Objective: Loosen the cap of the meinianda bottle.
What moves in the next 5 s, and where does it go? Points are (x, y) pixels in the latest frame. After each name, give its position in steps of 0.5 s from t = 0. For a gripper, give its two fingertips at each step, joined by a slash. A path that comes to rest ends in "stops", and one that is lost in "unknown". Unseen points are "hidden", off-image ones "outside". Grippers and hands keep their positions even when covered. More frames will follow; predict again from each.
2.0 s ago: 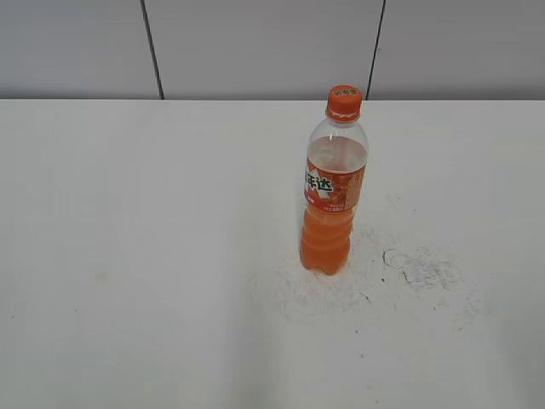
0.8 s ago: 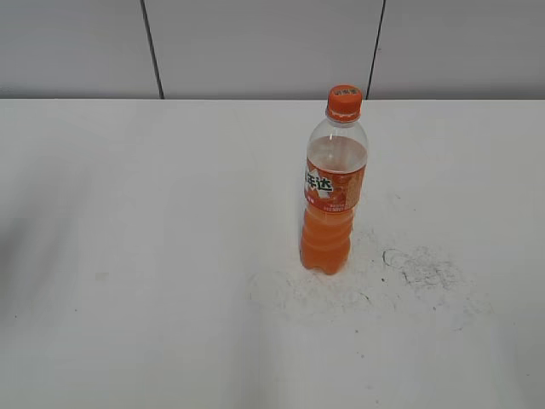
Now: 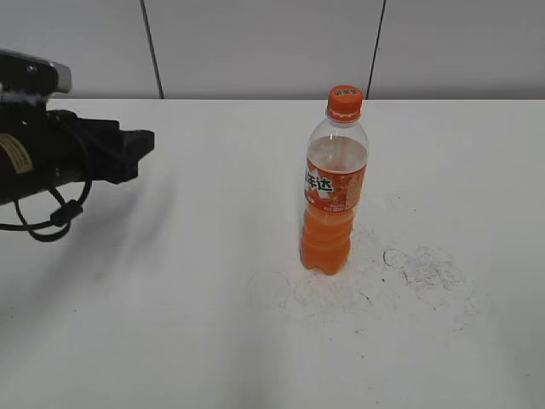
orange soda bottle: (332, 191) (332, 191) (332, 191) (332, 191) (332, 191) (334, 192) (335, 193) (337, 194) (337, 196) (338, 198) (345, 196)
orange bottle cap: (344, 100) (344, 100) (344, 100) (344, 100) (344, 100) (345, 100) (347, 101) (348, 103) (348, 100) (349, 102) (356, 98)
robot's left gripper: (129, 126)/(159, 136) (204, 140)/(225, 155) (259, 169)/(269, 188) (281, 184)/(285, 211) (304, 198)/(311, 232) (325, 206)/(330, 239) (346, 210)/(351, 246) (361, 217)/(366, 252) (362, 224)/(365, 255) (363, 224)/(365, 257) (364, 221)/(367, 253)

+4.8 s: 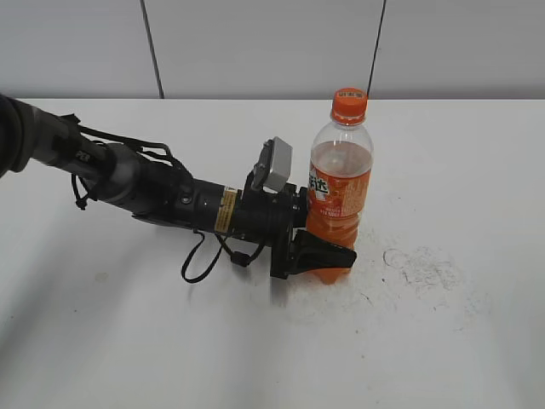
orange soda bottle: (338, 198) (352, 195) (371, 205) (384, 213) stops
orange bottle cap: (349, 103) (364, 94) (386, 108) (403, 118) (403, 118) (403, 118) (403, 118) (402, 118) (401, 118) (403, 120) (407, 121)
robot's left gripper: (363, 224)/(365, 257) (378, 222)/(383, 254) (404, 241)/(408, 278) stops
robot's right gripper: outside outside outside (494, 87)/(534, 90) (403, 67)/(451, 67) (377, 92)/(423, 91) (368, 110)/(413, 110) (376, 110)/(409, 110) (377, 111)/(408, 110) (382, 116)/(406, 113) (393, 120)/(405, 105)

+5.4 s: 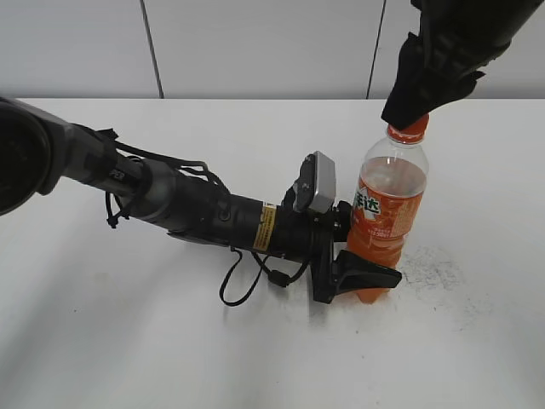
orange bottle cap: (409, 120) (404, 118) (404, 118) (405, 118) (404, 118) (406, 118) (408, 117) (407, 116) (406, 114) (410, 109) (435, 77)
robot's right gripper: (395, 119)/(404, 103) (376, 114)/(426, 109) (383, 116)/(421, 114) (391, 118)/(415, 114) (402, 126)/(403, 106) (384, 120)/(431, 112) (394, 118)/(419, 114) (404, 123)/(410, 105) (400, 125)/(402, 105) (403, 122)/(402, 101) (420, 95)/(424, 73)

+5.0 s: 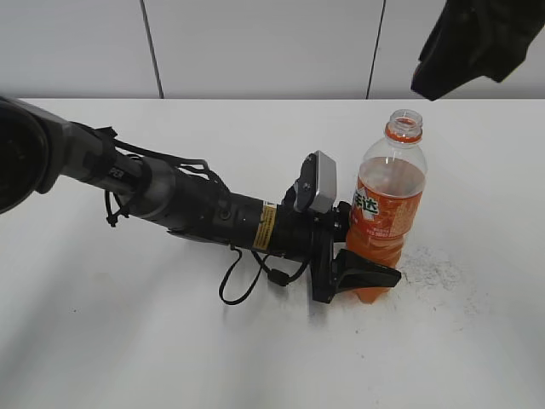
orange bottle cap: (437, 75) hidden hidden (478, 293) (474, 300) stops
robot's left gripper: (403, 244)/(407, 279) (403, 244)/(407, 279) (403, 244)/(407, 279) (403, 244)/(407, 279) (403, 244)/(407, 279) (399, 245)/(405, 288) (372, 251)/(375, 295) (351, 237)/(353, 278) (290, 186)/(303, 223) (129, 150)/(171, 171) (2, 122)/(59, 138)
robot's right gripper: (424, 89)/(429, 68) (541, 89)/outside (503, 264)/(526, 261) (472, 288)/(493, 287) (467, 300)/(490, 299) (460, 288)/(500, 287) (463, 281)/(503, 281) (464, 271)/(504, 271) (473, 263)/(515, 263) (496, 292)/(539, 287) (539, 390)/outside

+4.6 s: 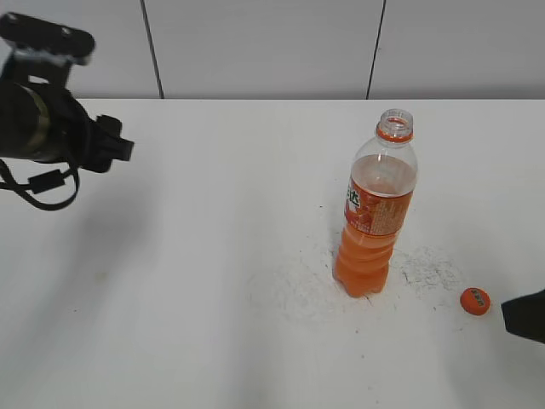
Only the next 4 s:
robot's left gripper: (87, 143)/(135, 157) outside/(12, 146) outside outside stops
robot's right gripper: (506, 318)/outside outside outside outside/(400, 142) outside outside outside outside outside

